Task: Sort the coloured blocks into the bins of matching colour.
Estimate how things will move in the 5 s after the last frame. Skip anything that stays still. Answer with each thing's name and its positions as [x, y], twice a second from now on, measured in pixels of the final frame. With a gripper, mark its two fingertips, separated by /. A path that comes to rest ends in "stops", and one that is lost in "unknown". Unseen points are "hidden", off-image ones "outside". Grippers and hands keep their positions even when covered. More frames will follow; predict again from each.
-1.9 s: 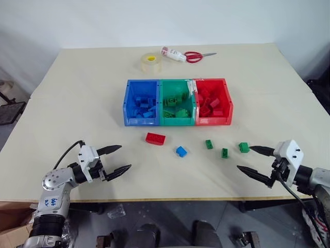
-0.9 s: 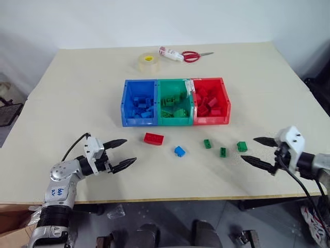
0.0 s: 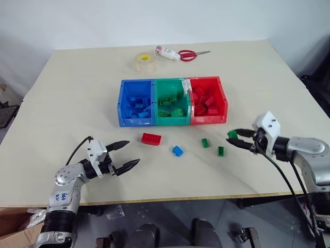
square green block: [233, 135] [181, 98] [165, 111] [167, 111] [169, 111] [169, 111] [166, 111] hidden hidden hidden hidden
small green block: [221, 151] [219, 151] [218, 151] [220, 151] [221, 152] [210, 143] [181, 122] [162, 109] stops
left gripper: [130, 142]/[140, 159] [134, 142]/[144, 159] [134, 143]/[144, 162] [136, 143]/[146, 161] [138, 142]/[148, 160] [137, 143]/[147, 162] [137, 143]/[147, 161] [137, 142]/[149, 161] [136, 142]/[146, 160] [133, 139]/[143, 158] [128, 144]/[139, 163]
right gripper: [234, 131]/[226, 139] [184, 93]/[176, 103] [194, 104]/[184, 124] [205, 121]/[196, 138] [215, 137]/[209, 152] [210, 134]/[204, 147] [188, 105]/[179, 122] [187, 101]/[177, 121] [240, 145]/[230, 165] [221, 139]/[211, 156] [205, 136]/[201, 145]

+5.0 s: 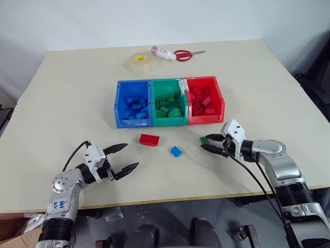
small green block: [204, 141] [192, 128] [174, 96] [172, 103] [173, 104] [176, 104] stops
blue block: [176, 151] [175, 151] [173, 151] [173, 151] [174, 151] [177, 151] [179, 151] [182, 150] [159, 105] [137, 97] [131, 98]
left gripper: [128, 144]/[139, 163] [128, 144]/[140, 162] [130, 143]/[141, 161] [132, 143]/[143, 161] [136, 141]/[145, 161] [164, 139]/[172, 161] [180, 143]/[185, 162] [185, 143]/[188, 156] [157, 98]/[165, 108] [133, 88]/[151, 101] [130, 129]/[142, 150]
right gripper: [205, 136]/[201, 145] [195, 126]/[193, 131] [173, 90]/[164, 103] [194, 125]/[189, 148] [225, 143]/[220, 166] [220, 143]/[216, 166] [227, 145]/[220, 167] [234, 143]/[224, 165] [235, 138]/[225, 160] [231, 135]/[222, 157] [227, 135]/[220, 157]

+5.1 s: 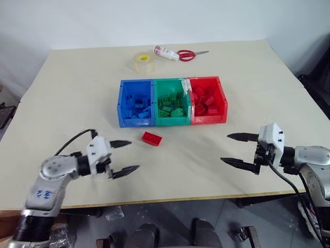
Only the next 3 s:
long red block: [152, 138] [153, 138] [154, 138] [167, 135] [193, 110] [201, 102] [202, 102]
left gripper: [132, 143]/[140, 166] [127, 143]/[135, 165] [148, 131]/[158, 149] [164, 126]/[173, 143] [188, 99]/[201, 117] [195, 78]/[212, 96] [158, 113]/[169, 133]
right gripper: [227, 136]/[220, 158] [227, 135]/[222, 157] [228, 136]/[222, 159] [233, 137]/[225, 159] [240, 136]/[229, 158] [241, 139]/[229, 161] [233, 135]/[223, 156]

